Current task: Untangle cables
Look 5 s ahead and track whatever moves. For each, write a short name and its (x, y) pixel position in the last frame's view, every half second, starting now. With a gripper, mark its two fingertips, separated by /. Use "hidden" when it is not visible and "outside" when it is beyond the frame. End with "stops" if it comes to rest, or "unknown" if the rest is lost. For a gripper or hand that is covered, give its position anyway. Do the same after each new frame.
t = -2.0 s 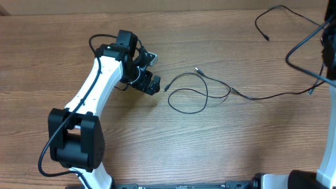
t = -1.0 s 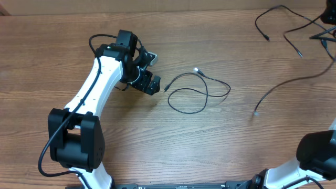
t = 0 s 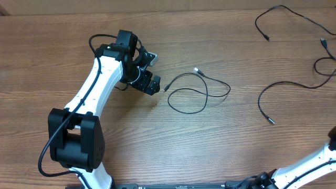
robot's right gripper: outside outside outside (284, 41)/(306, 50) (217, 69)/(243, 67) (209, 89)/(233, 82) (203, 100)/(223, 90) (203, 95)/(218, 81) (195, 103)/(206, 89) (191, 100)/(195, 94) (197, 105)/(197, 105)

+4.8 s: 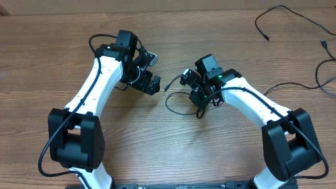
thin looped black USB cable: (196, 93) (192, 84) (190, 59) (226, 68) (244, 69) (283, 80) (309, 100) (324, 109) (326, 108) (324, 107) hidden
robot's right gripper: (194, 99)/(194, 99) (196, 89)/(196, 89) (201, 45)/(201, 45) (243, 58)/(243, 58) (267, 59)/(267, 59) (310, 60)/(310, 60) outside outside outside outside outside

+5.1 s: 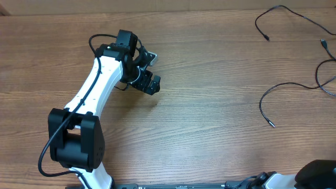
thin looped black USB cable: hidden (332, 115) (321, 112) (315, 108) stops
robot's left gripper: (139, 81)/(159, 89) (139, 81)/(159, 89) (139, 81)/(159, 89) (139, 81)/(159, 89) (139, 81)/(159, 89) (139, 81)/(159, 89) (139, 81)/(159, 89) (139, 81)/(159, 89) (139, 81)/(159, 89) (139, 81)/(159, 89) (137, 71)/(157, 81)
robot's right gripper: outside outside (334, 116)/(334, 116) (309, 112)/(318, 122) (300, 97)/(316, 115) (284, 74)/(308, 80) (212, 83)/(231, 73) (195, 89)/(213, 80) stops

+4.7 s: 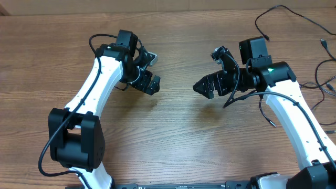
robot's left gripper: (138, 81)/(159, 90) (137, 51)/(158, 64) outside/(154, 18) outside/(139, 9) (80, 33)/(122, 50) (86, 77)/(120, 87) (93, 98)/(122, 106) (87, 111)/(115, 113) (83, 111)/(112, 111) stops

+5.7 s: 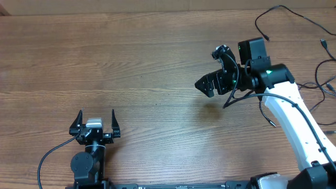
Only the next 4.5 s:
robot's right gripper: (197, 86)/(216, 77) (199, 93)/(218, 78) (216, 104)/(239, 88) (226, 111)/(252, 98) (226, 116)/(251, 103) stops

